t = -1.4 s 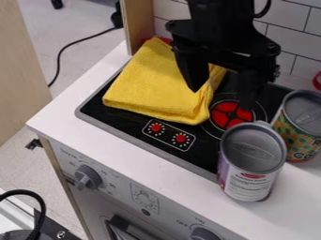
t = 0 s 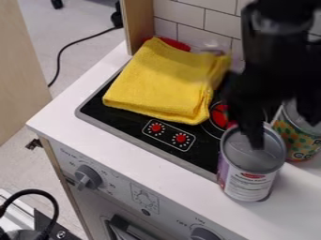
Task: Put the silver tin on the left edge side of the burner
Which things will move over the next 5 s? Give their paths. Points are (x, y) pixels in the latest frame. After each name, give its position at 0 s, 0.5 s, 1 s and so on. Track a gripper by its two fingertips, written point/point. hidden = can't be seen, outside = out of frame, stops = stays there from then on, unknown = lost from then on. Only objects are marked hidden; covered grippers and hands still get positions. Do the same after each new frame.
silver tin with purple label: (250, 161) (250, 161) (250, 161) (249, 162) (232, 165) (215, 158) (201, 148) (178, 139) (170, 136) (168, 134) (153, 131)
black robot gripper: (258, 148)/(313, 125) (290, 170)/(315, 129) (306, 193)/(318, 144) (293, 208)/(304, 157) (270, 213)/(280, 162) (243, 197)/(259, 151) (220, 184)/(240, 142) (197, 173)/(220, 135) (186, 171)/(213, 136) (180, 173)/(208, 139) (161, 165)/(195, 132)

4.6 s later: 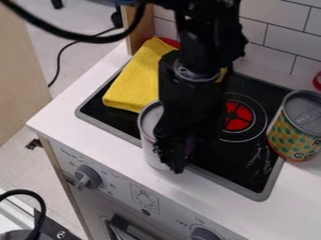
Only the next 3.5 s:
silver tin with purple label: (167, 134) (151, 130) (139, 126) (131, 125) (126, 125) (123, 125) stops
black robot gripper: (179, 173)/(207, 139) (159, 163)/(192, 132) (144, 154)/(180, 128) (144, 146)/(183, 122) (154, 137)/(198, 115) (166, 126)/(215, 110) (180, 108)/(234, 111) (192, 88)/(242, 104)

